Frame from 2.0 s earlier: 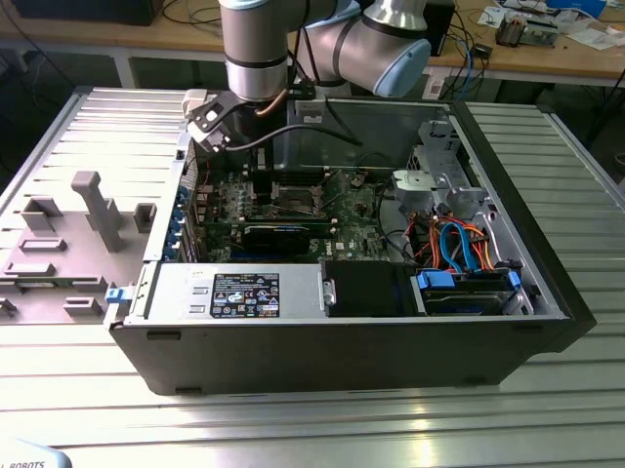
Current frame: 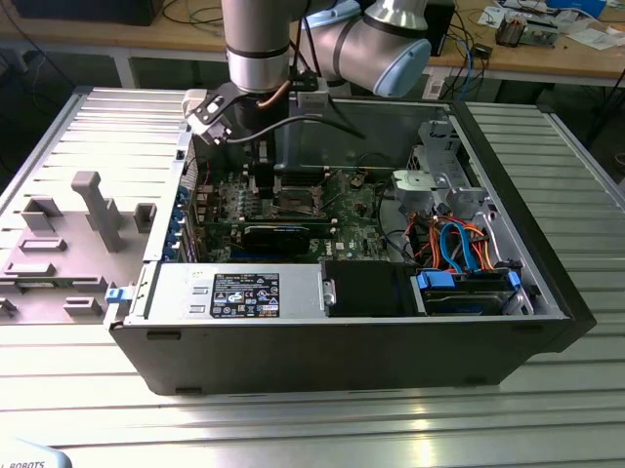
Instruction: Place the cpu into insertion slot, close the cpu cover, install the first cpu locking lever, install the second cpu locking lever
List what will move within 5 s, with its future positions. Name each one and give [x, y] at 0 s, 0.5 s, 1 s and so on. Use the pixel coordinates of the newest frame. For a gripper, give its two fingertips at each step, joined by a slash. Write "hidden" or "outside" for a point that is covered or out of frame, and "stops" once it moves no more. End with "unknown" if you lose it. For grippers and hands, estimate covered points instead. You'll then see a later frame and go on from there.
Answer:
silver cpu chip: [266, 186] [268, 185] [270, 186] [272, 186] [274, 186] [279, 187] [283, 188] [287, 188] [289, 189] stops
gripper: [269, 203]/[268, 184] [270, 203]/[270, 184] [272, 203]/[271, 184] [274, 203]/[273, 184] [277, 203]/[276, 185] [281, 204]/[280, 185] [284, 204]/[283, 185] [288, 204]/[286, 186] [290, 204]/[289, 186] [294, 205]/[292, 186] [296, 205]/[294, 186]

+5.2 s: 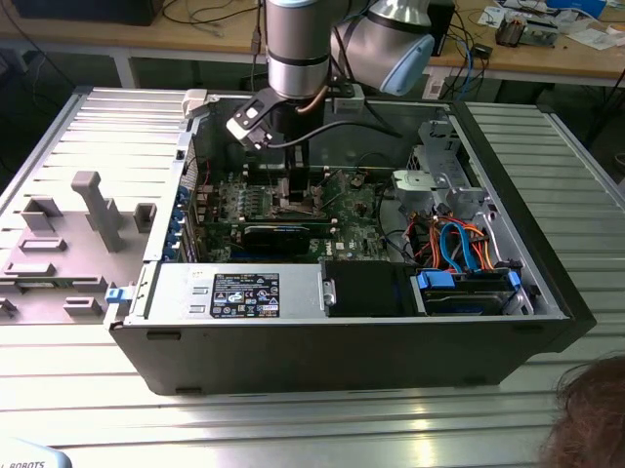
silver cpu chip: [295, 189] [297, 189] [298, 190] [300, 190] [301, 190] [303, 190] [306, 190] [308, 190] stops
gripper: [297, 205]/[295, 186] [298, 205]/[296, 186] [299, 205]/[297, 187] [300, 205]/[298, 187] [303, 206]/[301, 187] [305, 206]/[303, 187] [308, 206]/[305, 187] [310, 206]/[307, 187] stops

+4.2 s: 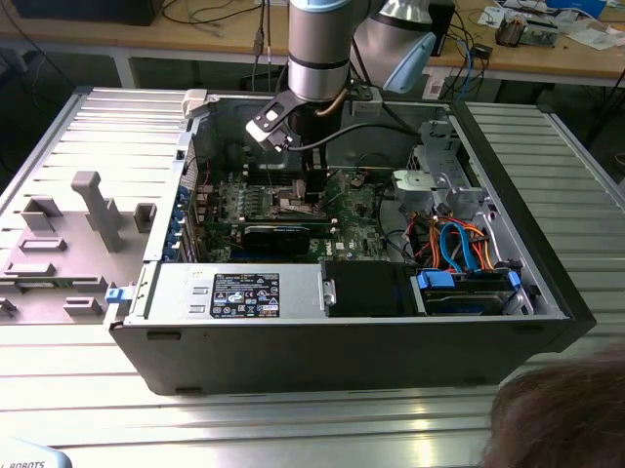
silver cpu chip: [310, 190] [311, 190] [312, 190] [313, 190] [315, 191] [316, 191] [317, 191] [318, 192] stops
gripper: [311, 206]/[309, 188] [313, 206]/[310, 188] [314, 206]/[311, 188] [315, 206]/[312, 188] [316, 207]/[313, 188] [317, 207]/[314, 188] [319, 207]/[316, 189] [320, 207]/[318, 189] stops

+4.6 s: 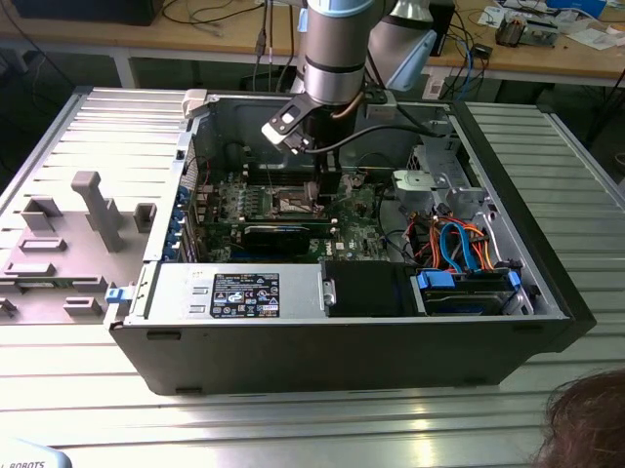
silver cpu chip: [321, 193] [323, 194] [324, 194] [326, 195] [328, 196] [326, 195] [323, 194] [319, 193] [316, 192] [311, 192] [305, 193]
gripper: [323, 208]/[320, 189] [324, 208]/[321, 190] [326, 208]/[322, 190] [327, 209]/[324, 190] [328, 209]/[325, 190] [329, 209]/[326, 191] [329, 209]/[326, 191] [329, 207]/[325, 188] [320, 206]/[317, 187] [310, 204]/[308, 186] [301, 205]/[300, 187]

